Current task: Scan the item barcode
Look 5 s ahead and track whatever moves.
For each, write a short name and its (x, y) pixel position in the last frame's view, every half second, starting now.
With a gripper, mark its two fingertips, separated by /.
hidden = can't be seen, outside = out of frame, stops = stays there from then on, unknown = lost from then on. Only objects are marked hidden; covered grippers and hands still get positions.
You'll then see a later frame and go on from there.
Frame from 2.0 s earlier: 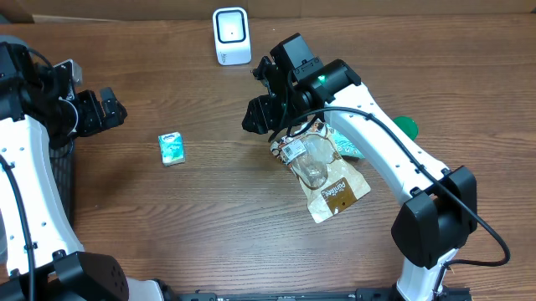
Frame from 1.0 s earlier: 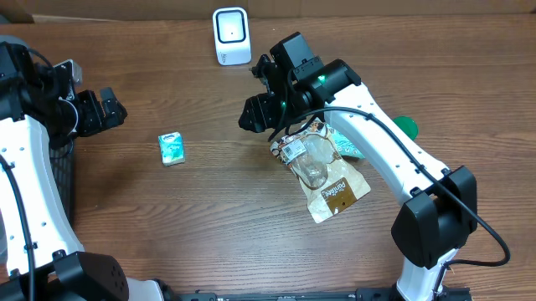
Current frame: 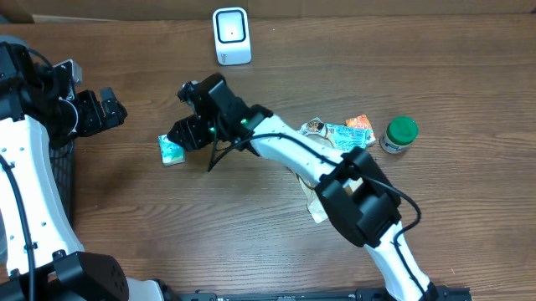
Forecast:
small teal tissue pack: (172, 149) (171, 149) (178, 149) (218, 144) (232, 135) (229, 129) (248, 112) (261, 83) (248, 33) (224, 12) (229, 19)
robot's right gripper: (173, 138)/(190, 128) (174, 147)/(187, 141) (181, 149)/(182, 149) (234, 136)/(234, 136) (237, 132)/(237, 132) (231, 127)/(231, 127) (260, 99)/(260, 99) (270, 105)/(270, 105) (259, 5)/(259, 5) (242, 15)/(242, 15) (239, 24)/(239, 24)

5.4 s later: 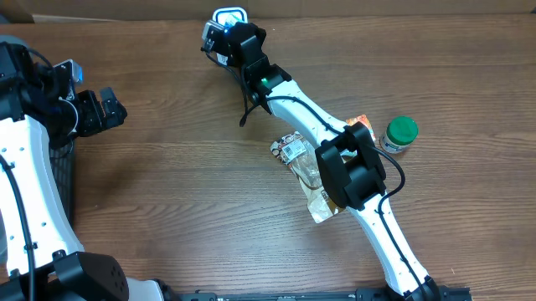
small teal tissue pack: (232, 25) (242, 25) (262, 34) (295, 56) (309, 69) (340, 97) (355, 126) (352, 145) stops
robot's right gripper: (241, 29)/(241, 29) (243, 34)/(243, 34) (297, 42)/(297, 42) (311, 56)/(311, 56) (312, 63)/(312, 63) (363, 96)/(363, 96) (360, 127)/(360, 127) (351, 133)/(364, 133) (349, 118)/(379, 119) (376, 114)/(428, 112) (374, 113)/(426, 110)

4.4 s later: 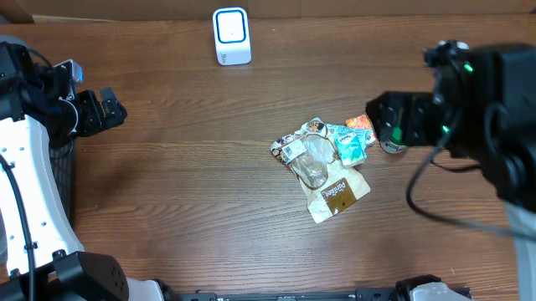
robot's left gripper: (84, 129)/(125, 112) (84, 129)/(125, 112) (84, 129)/(125, 112) (84, 129)/(125, 112) (84, 129)/(125, 112) (84, 129)/(125, 112) (84, 129)/(125, 112) (84, 129)/(125, 112) (80, 111)/(123, 98) (89, 77)/(147, 83) (105, 150)/(161, 150)
robot's right gripper: (373, 112)/(424, 110) (375, 113)/(427, 111) (377, 116)/(429, 111) (399, 141)/(450, 134) (378, 169)/(421, 164) (372, 172)/(414, 167) stops

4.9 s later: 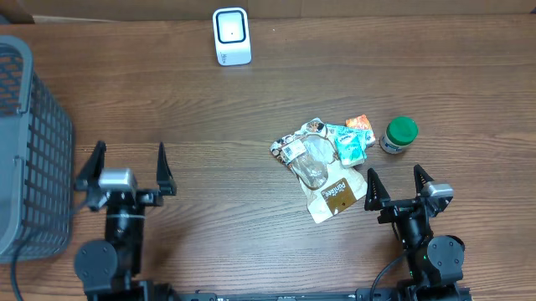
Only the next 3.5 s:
robot's left gripper: (104, 141)/(160, 143) (114, 169)/(164, 165) (125, 179)/(172, 175) stops

